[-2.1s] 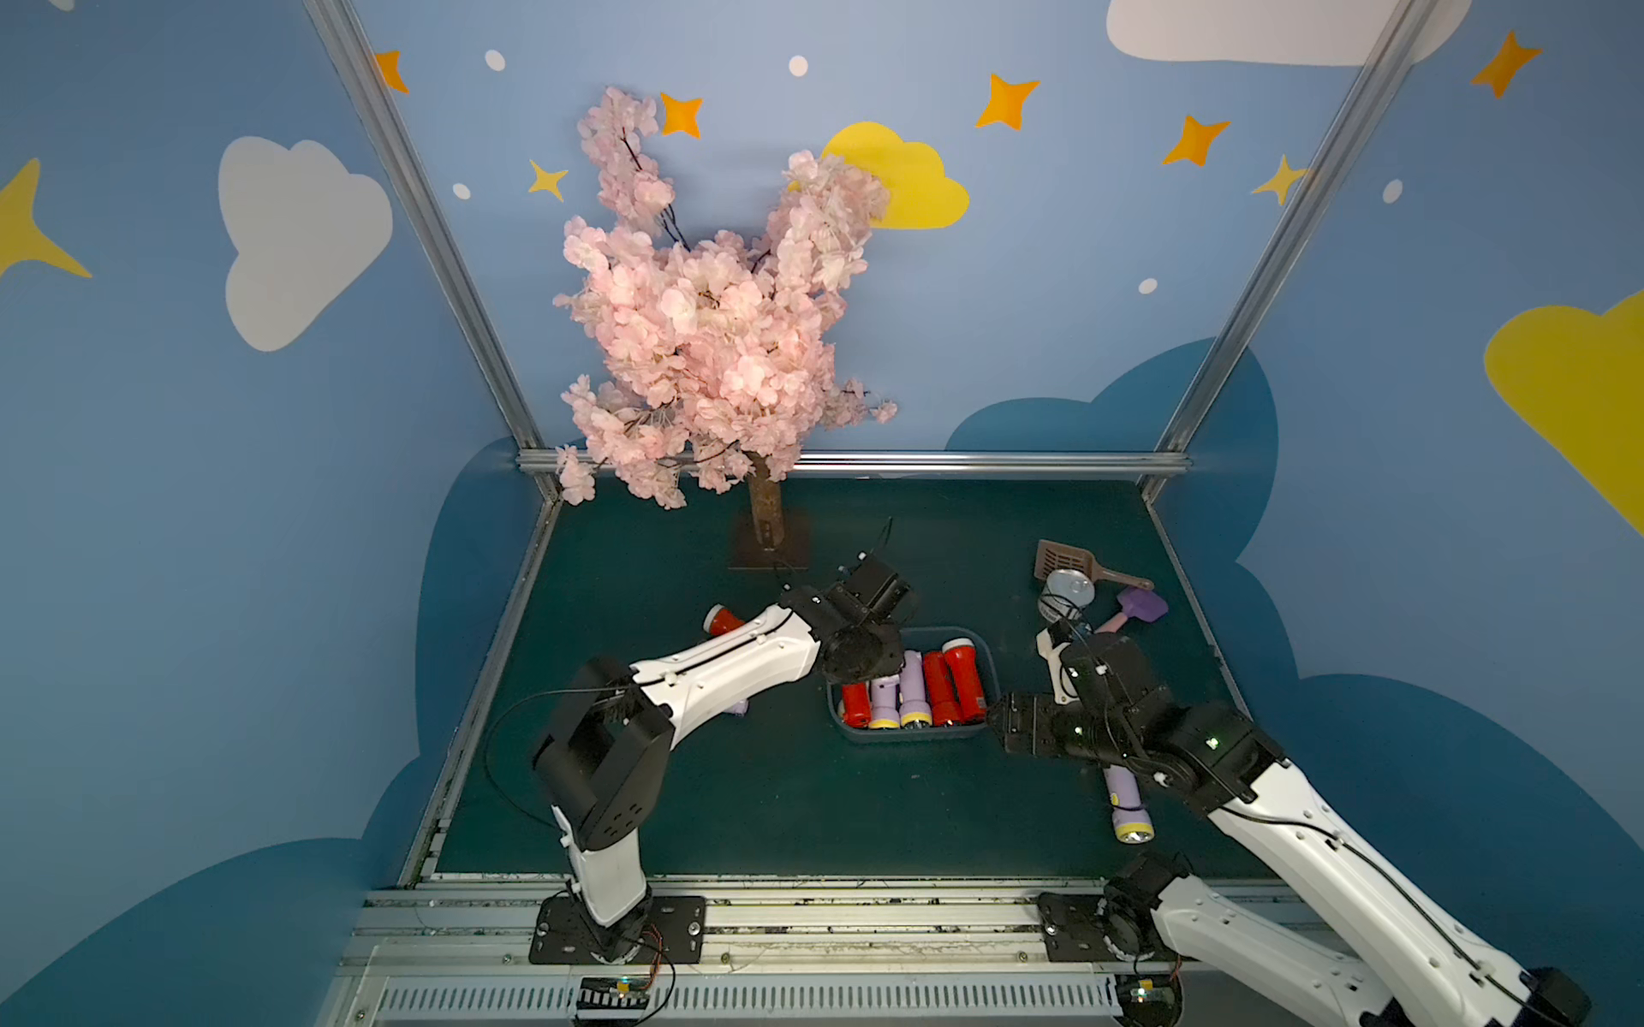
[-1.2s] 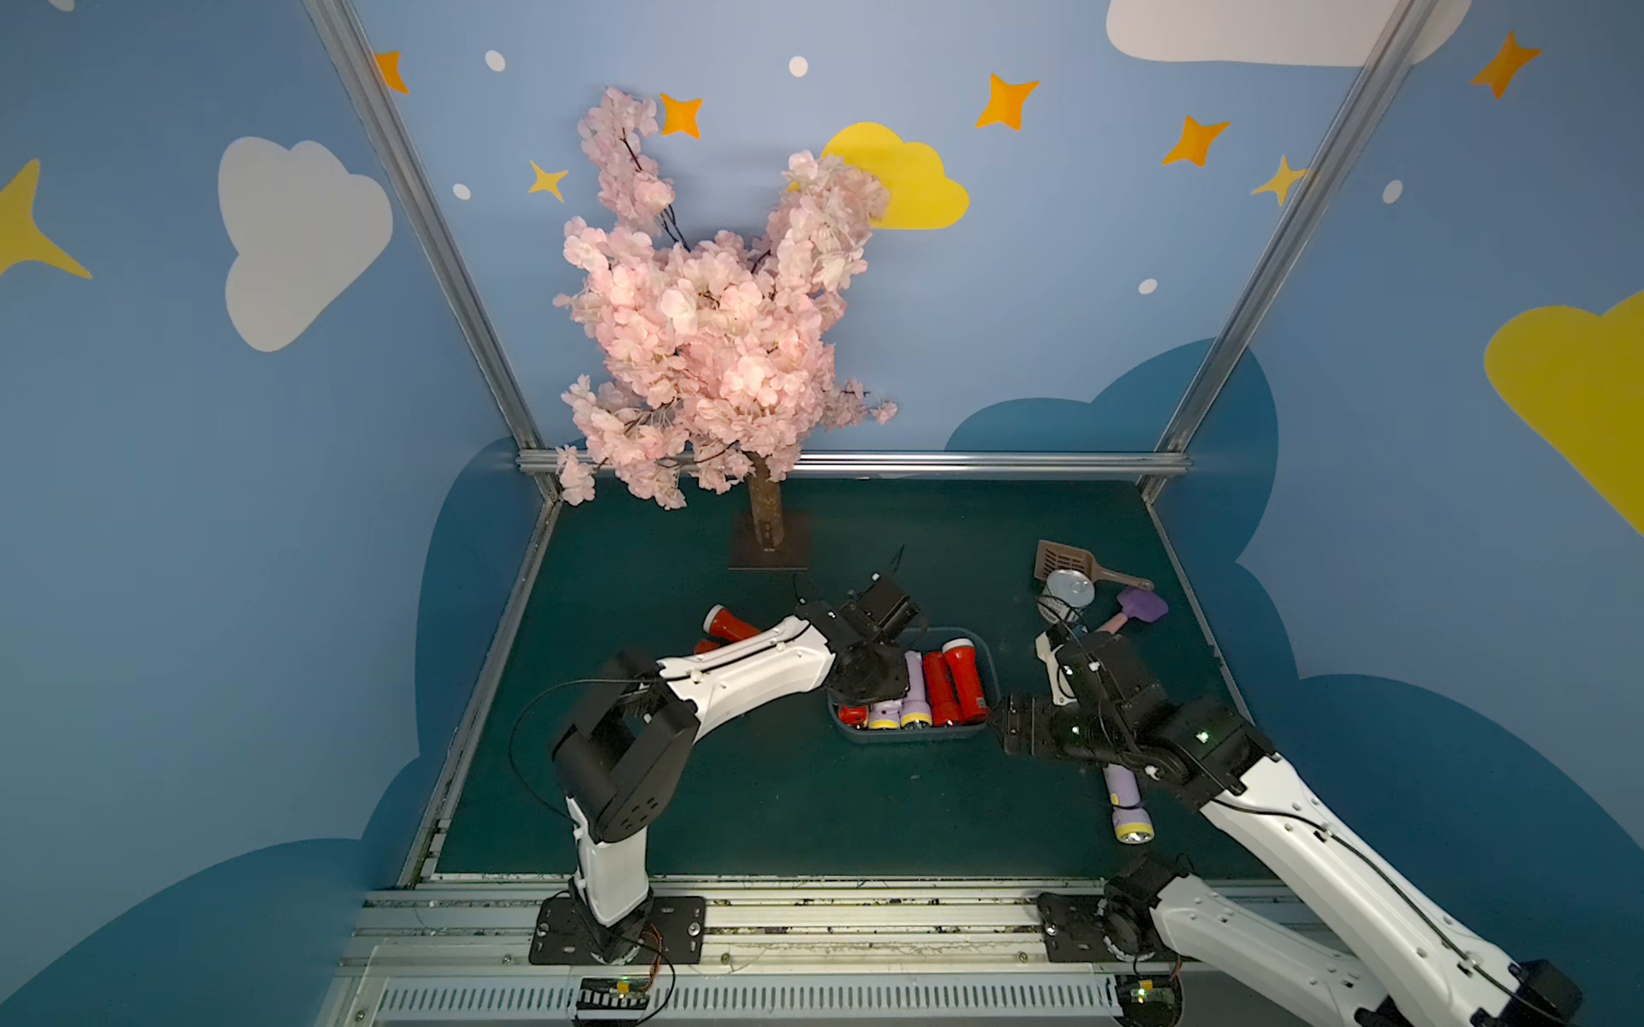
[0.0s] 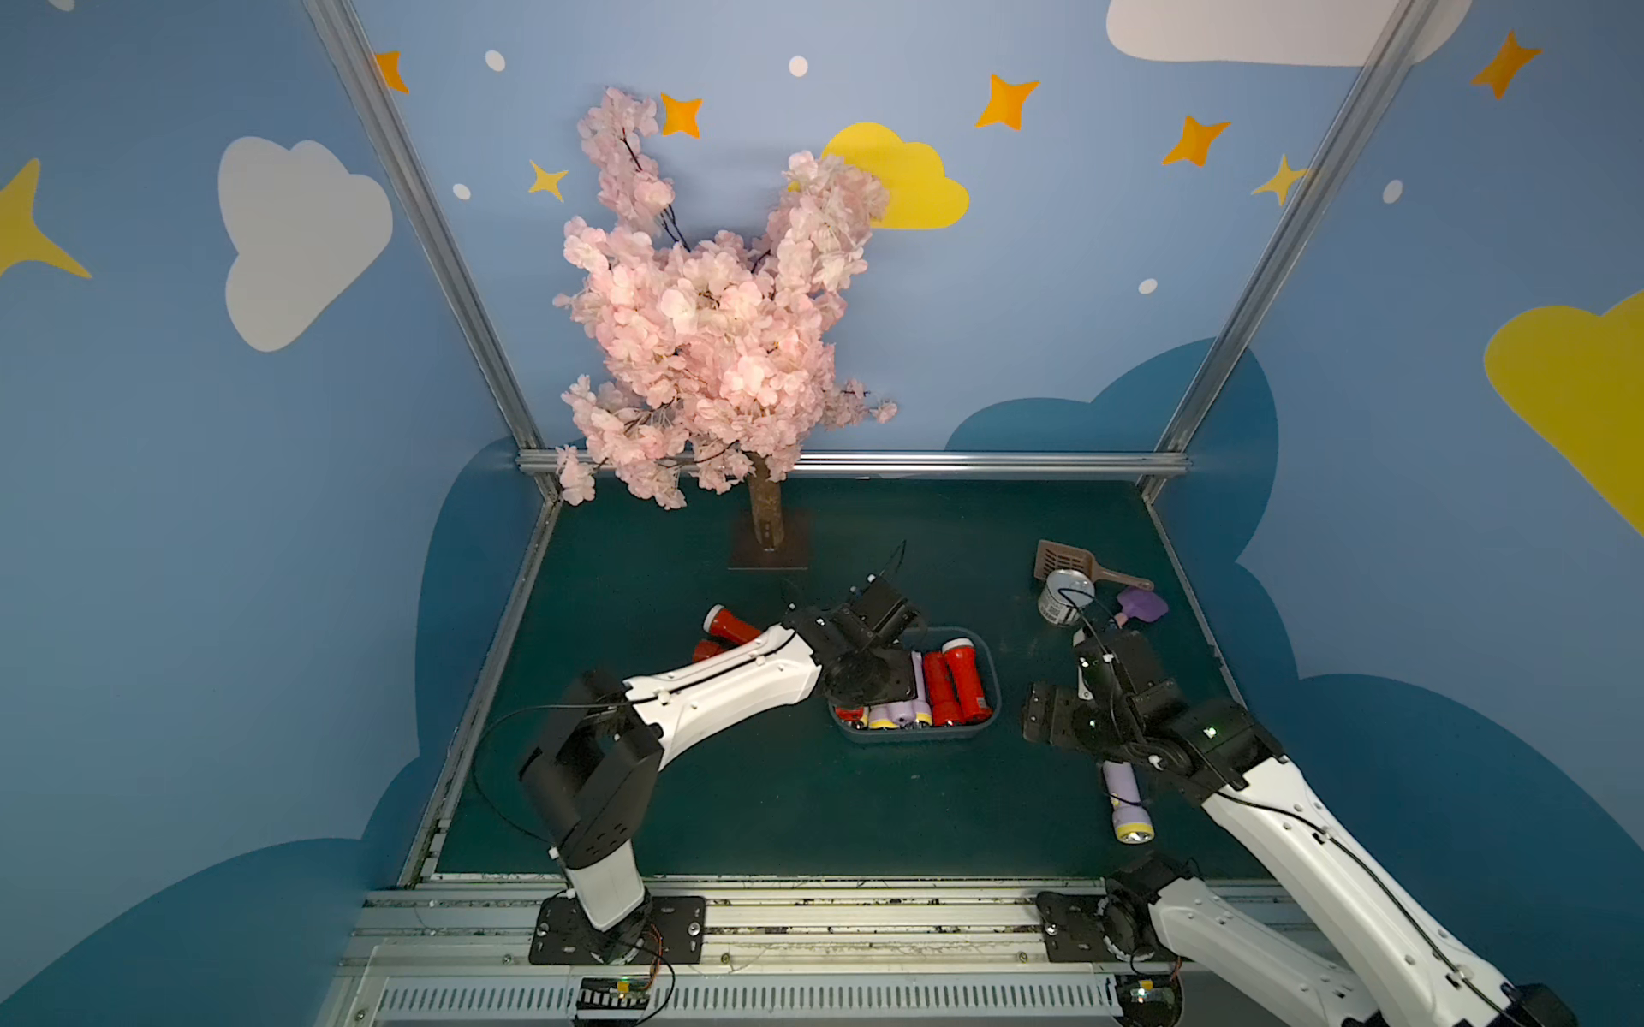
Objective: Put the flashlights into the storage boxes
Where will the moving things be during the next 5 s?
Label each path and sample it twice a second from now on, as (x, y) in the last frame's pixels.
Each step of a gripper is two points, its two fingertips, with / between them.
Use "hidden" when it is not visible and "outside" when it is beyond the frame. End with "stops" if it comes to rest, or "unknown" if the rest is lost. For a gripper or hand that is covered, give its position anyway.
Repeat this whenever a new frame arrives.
purple flashlight: (1125, 796) (1125, 796) (1125, 796) (1125, 796) (1125, 796) (1125, 796) (1111, 794) (1095, 793) (1070, 791) (1064, 786) (1061, 775)
left gripper: (889, 706)/(915, 683) (894, 709)/(896, 665) (814, 716)/(812, 675) (830, 709)/(830, 665) (858, 698)/(860, 657) (829, 700)/(830, 659) (789, 695)/(793, 656) (779, 697)/(782, 659) (771, 708)/(771, 667) stops
right gripper: (1025, 693)/(1020, 734) (1084, 670)/(1071, 706) (1117, 670)/(1105, 703) (1092, 688)/(1081, 721) (1069, 686)/(1065, 719) (1064, 694)/(1095, 733) (1057, 712)/(1117, 753) (1052, 731)/(1122, 770) (1053, 753)/(1111, 778) (1051, 752)/(1100, 773) (1049, 742)/(1093, 760)

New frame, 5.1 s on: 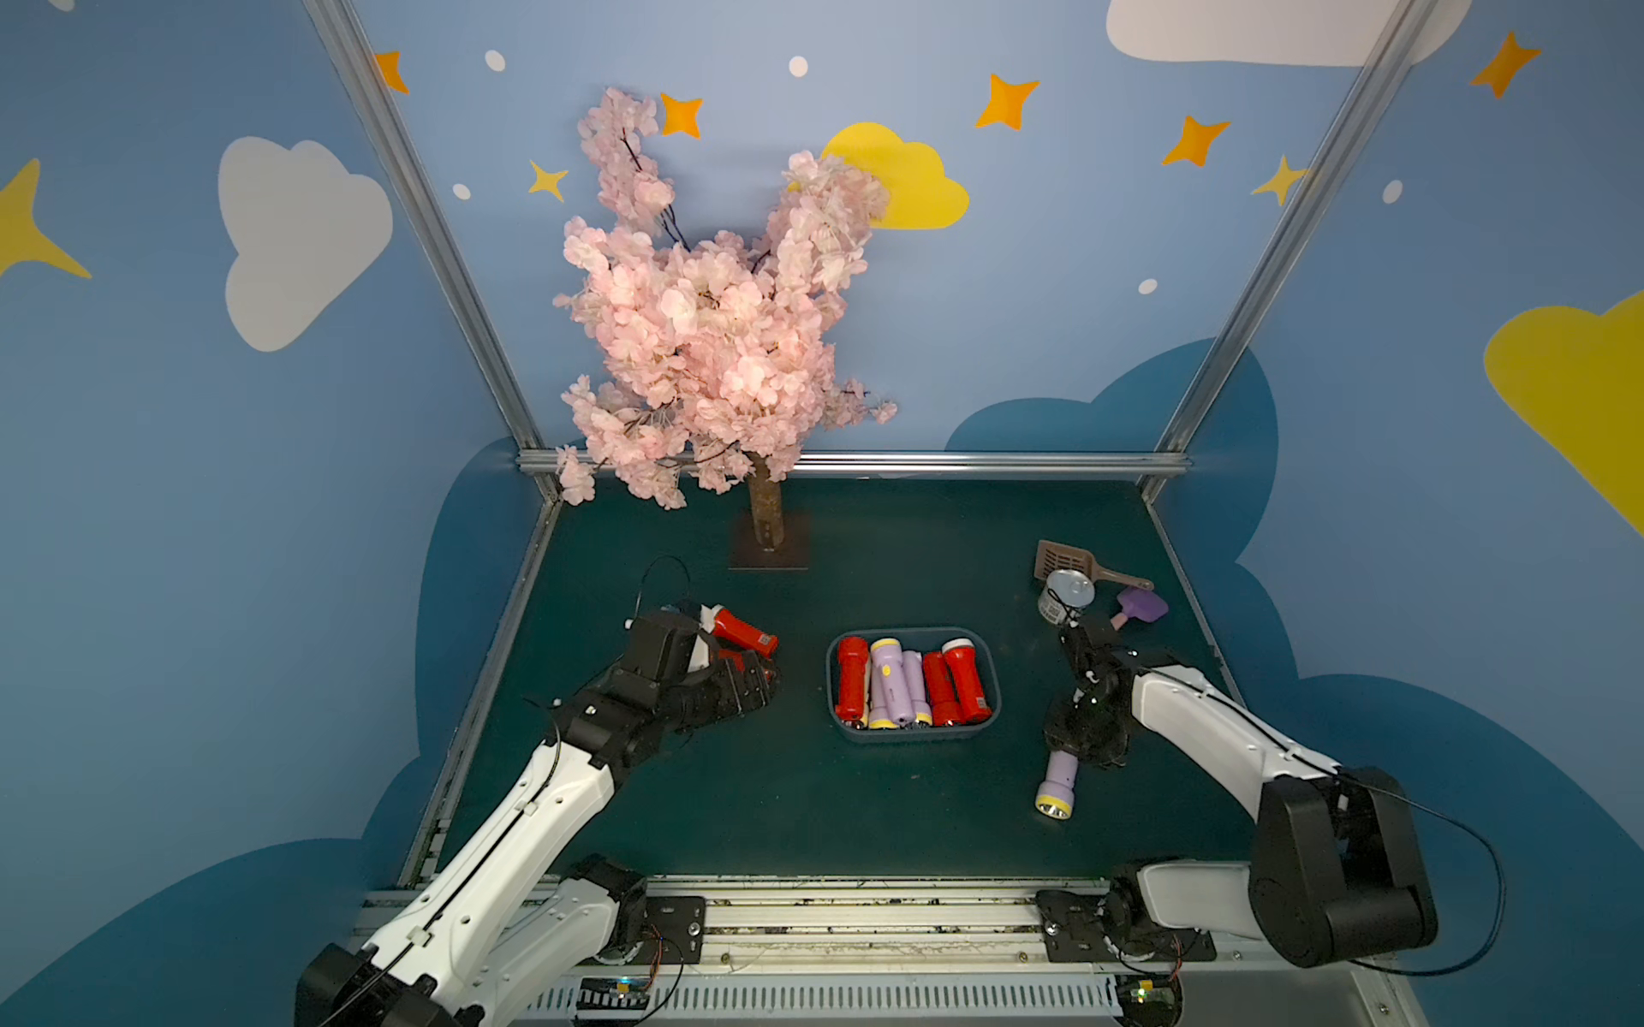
purple flashlight: (1061, 773) (1049, 742) (1037, 712) (1010, 684) (958, 662) (929, 678) (917, 685) stops
left gripper: (768, 703)/(768, 662) (766, 708)/(766, 667) (764, 713)/(764, 672) (758, 720)/(758, 678) (747, 728)/(745, 686) (745, 729)/(742, 688) (743, 731)/(740, 688) (740, 734)/(738, 690) (737, 737)/(735, 691) (735, 739)/(729, 693) (719, 742)/(735, 698)
right gripper: (1048, 739)/(1092, 757) (1037, 711)/(1079, 728) (1026, 682)/(1066, 698) (997, 658)/(1036, 671) (941, 640)/(980, 647) (909, 657)/(948, 660) (896, 664)/(935, 667) (890, 665)/(932, 668) (891, 644)/(940, 652) (889, 632)/(904, 673) (938, 683)/(943, 727)

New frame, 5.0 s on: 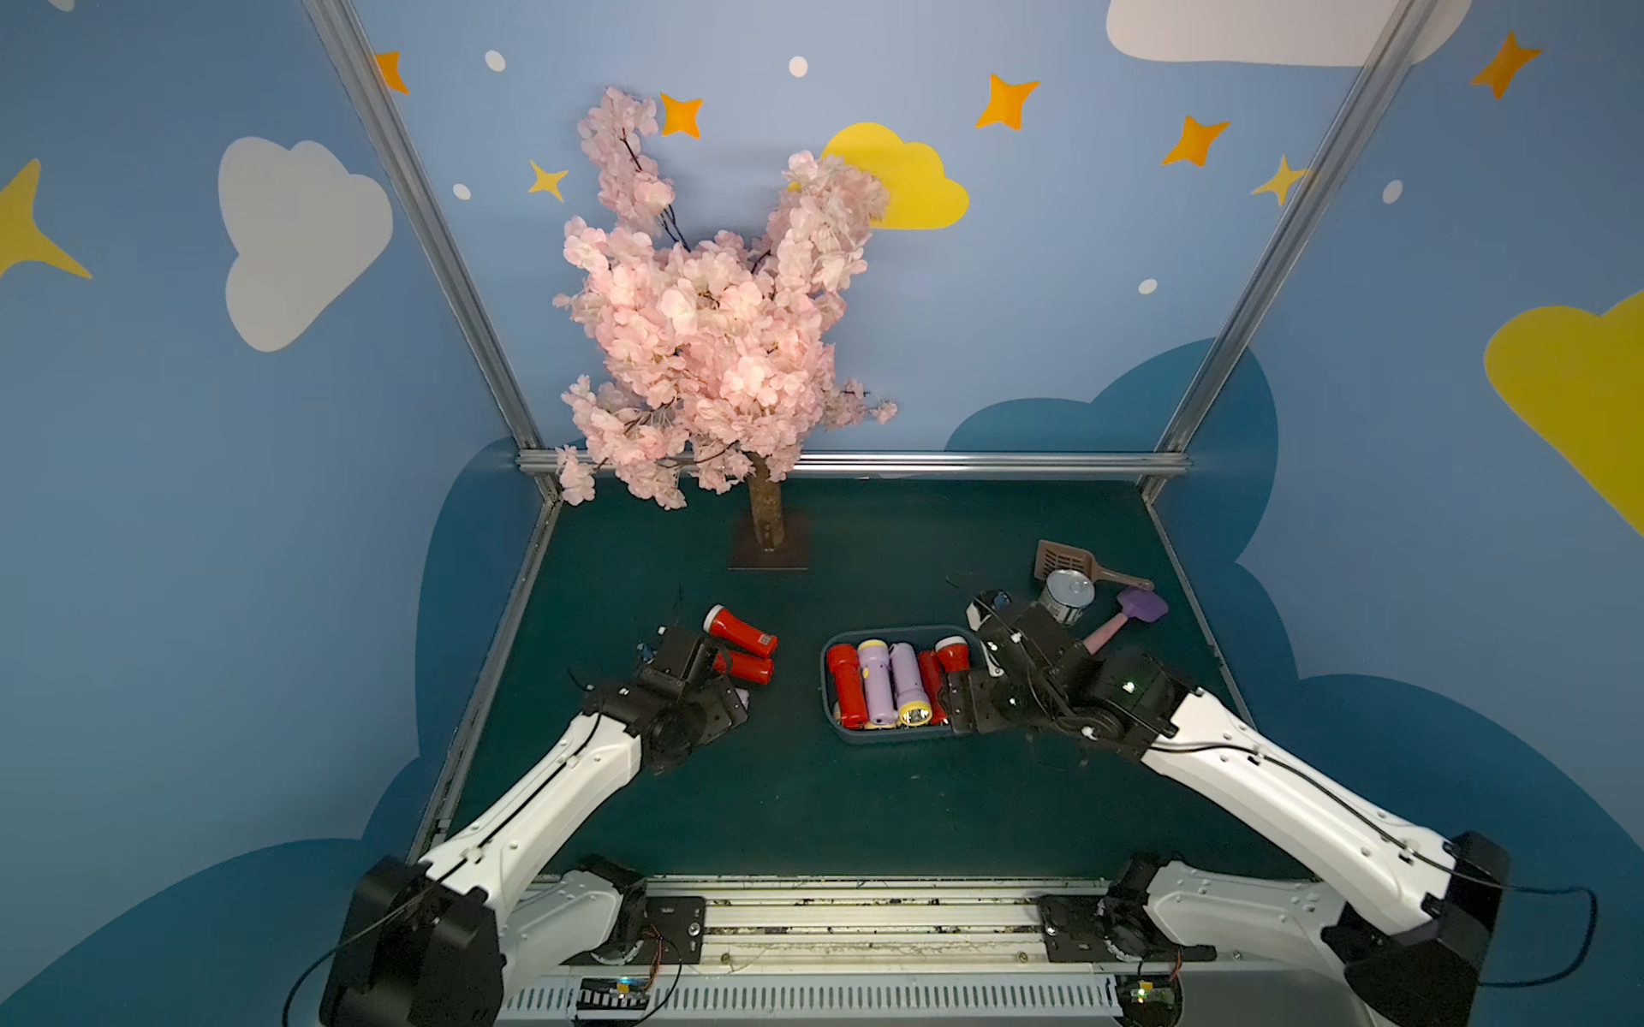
purple flashlight: (709, 696) (709, 696) (709, 696) (711, 696) (741, 708) (806, 688) (888, 656) (935, 659) (941, 674) stops
left gripper: (719, 742)/(735, 698) (699, 740)/(738, 698) (694, 736)/(740, 697) (702, 730)/(740, 702) (730, 743)/(770, 721) (793, 724)/(831, 705) (876, 686)/(911, 673) (922, 688)/(958, 678) (928, 702)/(965, 695) stops
right gripper: (938, 683)/(943, 727) (960, 699)/(965, 741) (975, 709)/(980, 749) (947, 715)/(959, 754) (938, 715)/(951, 753) (954, 717)/(963, 755) (984, 723)/(992, 763) (1005, 727)/(1013, 768) stops

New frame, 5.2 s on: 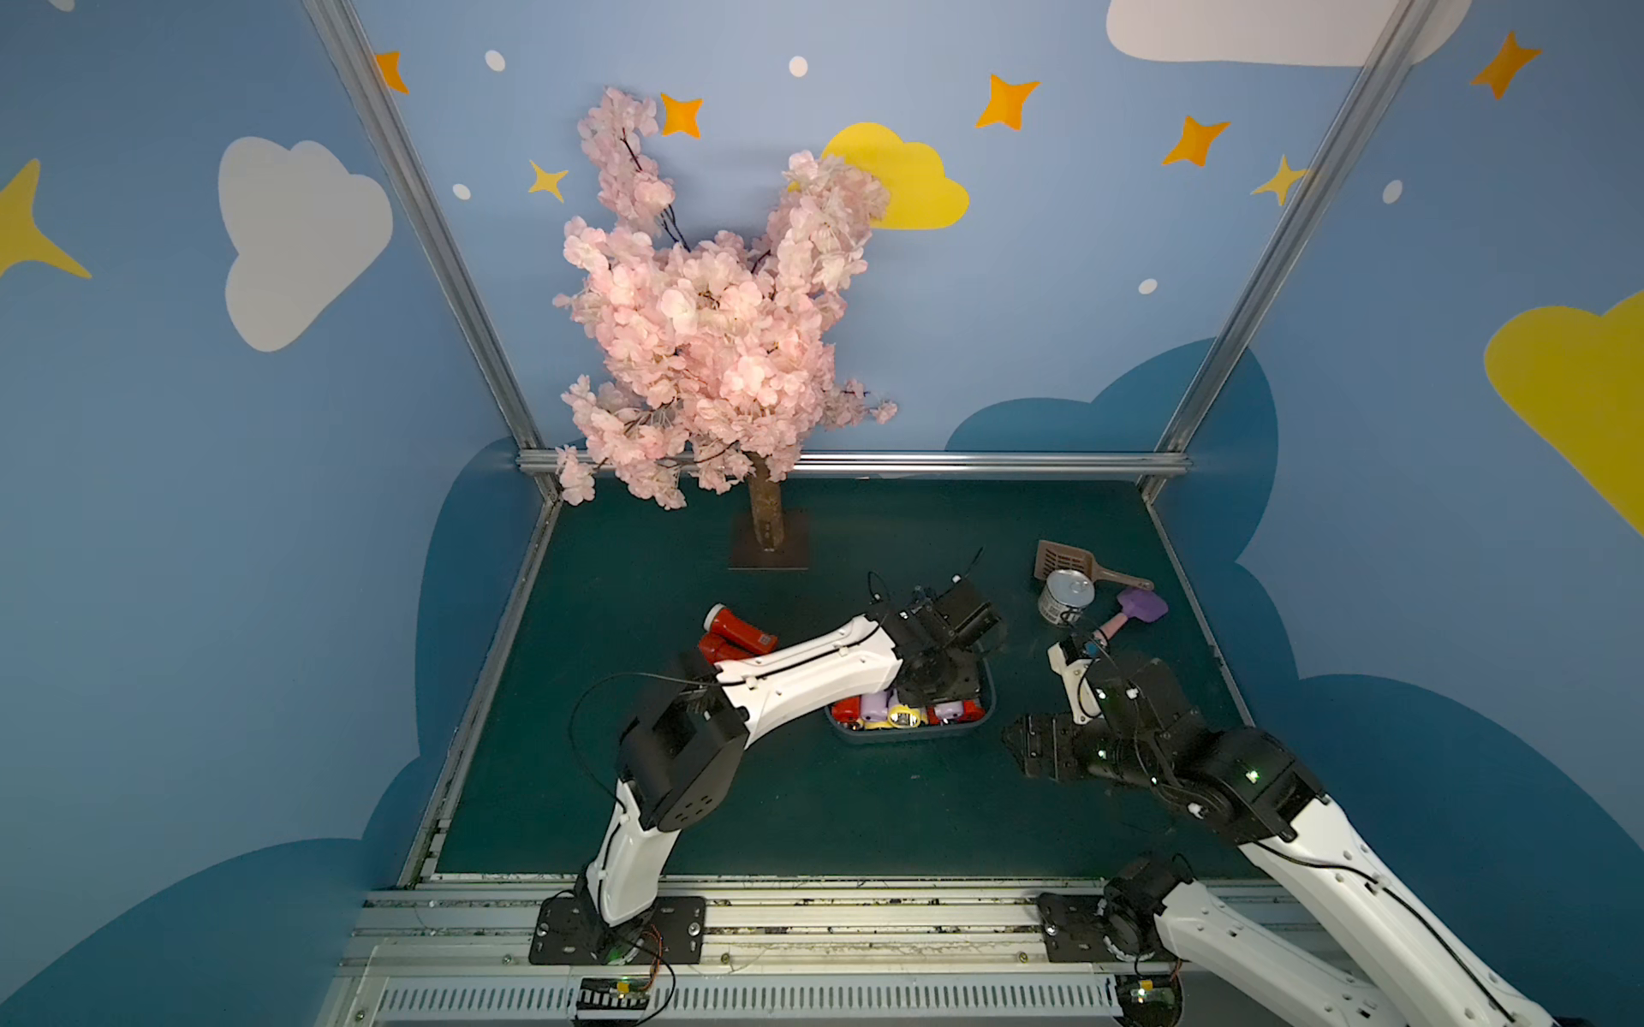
left gripper: (925, 706)/(974, 693) (894, 704)/(933, 682) (785, 731)/(793, 690) (712, 745)/(714, 701) (688, 745)/(693, 704) (682, 747)/(689, 706) (686, 731)/(696, 692) (696, 721)/(728, 679) (707, 716)/(763, 673) (712, 703)/(765, 660) (718, 697)/(763, 660)
right gripper: (1007, 727)/(1015, 768) (988, 716)/(998, 757) (907, 679)/(921, 716) (808, 650)/(827, 684) (759, 643)/(782, 668) (738, 653)/(765, 679) (781, 658)/(811, 685) (890, 643)/(909, 682) (937, 671)/(952, 712) (945, 678)/(961, 719) (956, 676)/(969, 717)

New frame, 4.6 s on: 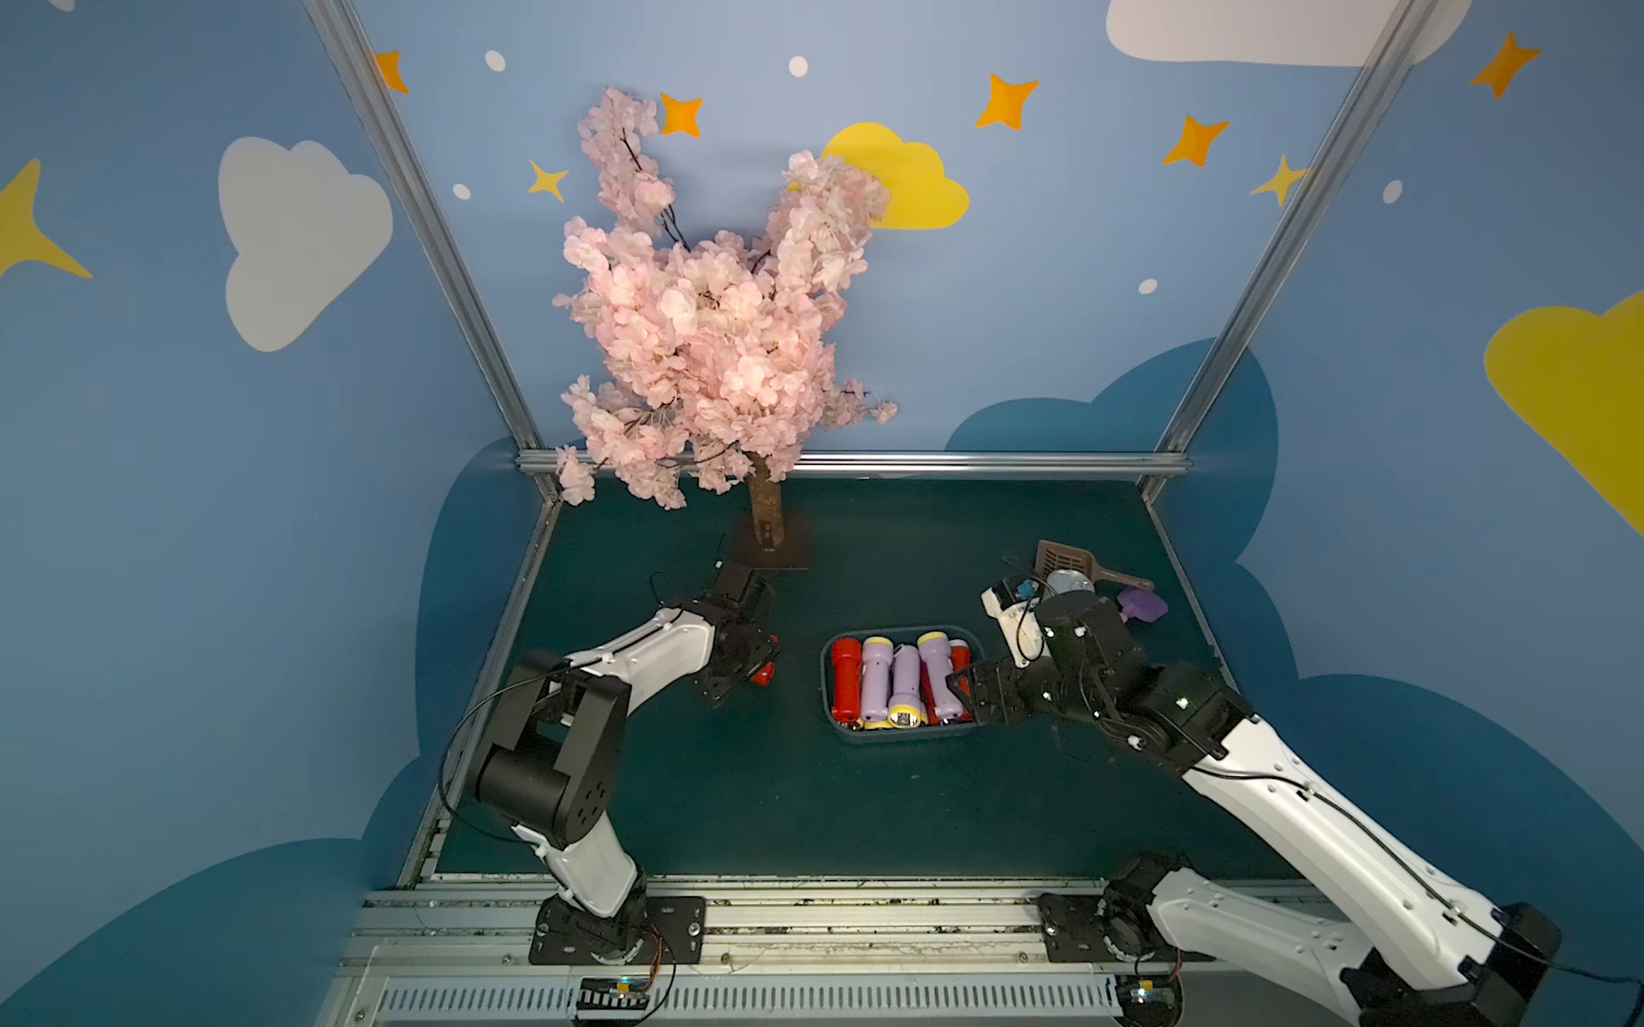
red flashlight: (735, 660) (735, 660) (737, 660) (755, 676) (837, 650) (914, 637) (955, 656) (967, 673) stops
left gripper: (712, 703)/(765, 660) (719, 696)/(763, 660) (727, 693)/(763, 668) (743, 709)/(781, 689) (828, 682)/(865, 667) (905, 666)/(941, 656) (943, 684)/(979, 676) (953, 701)/(990, 693) (953, 701)/(991, 693) (947, 693)/(996, 683) (943, 680)/(997, 668)
right gripper: (948, 678)/(963, 719) (958, 675)/(971, 716) (958, 675)/(971, 716) (960, 676)/(972, 717) (984, 684)/(992, 727) (1009, 696)/(1016, 740) (1027, 710)/(1034, 754) stops

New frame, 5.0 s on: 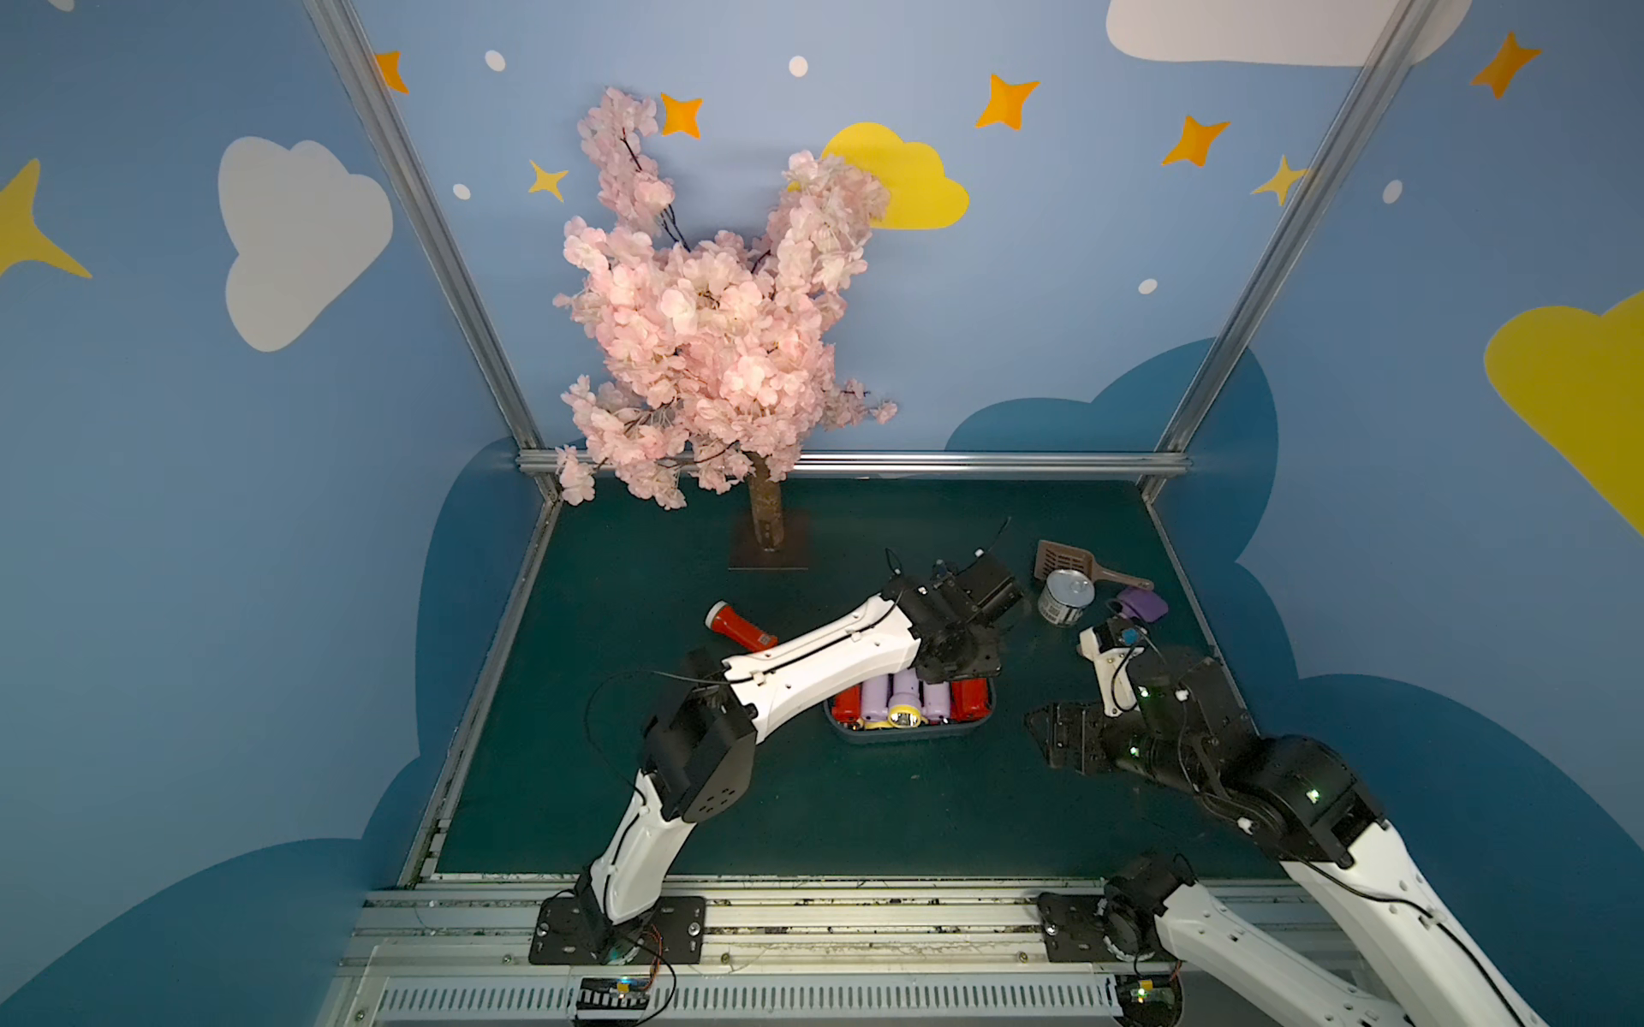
left gripper: (943, 680)/(997, 668) (948, 675)/(1002, 662) (952, 683)/(998, 673) (953, 686)/(998, 678) (951, 681)/(998, 672) (874, 671)/(916, 652) (755, 665)/(796, 637) (737, 659)/(786, 630) (723, 655)/(778, 625) (731, 662)/(775, 640) (749, 671)/(788, 653)
right gripper: (1027, 716)/(1035, 760) (1030, 719)/(1038, 763) (1030, 719)/(1038, 763) (1030, 719)/(1038, 763) (1029, 719)/(1036, 763) (1012, 710)/(1019, 752) (961, 688)/(971, 729) (911, 661)/(928, 699) (877, 639)/(899, 675) (900, 643)/(921, 678) (914, 652)/(933, 686)

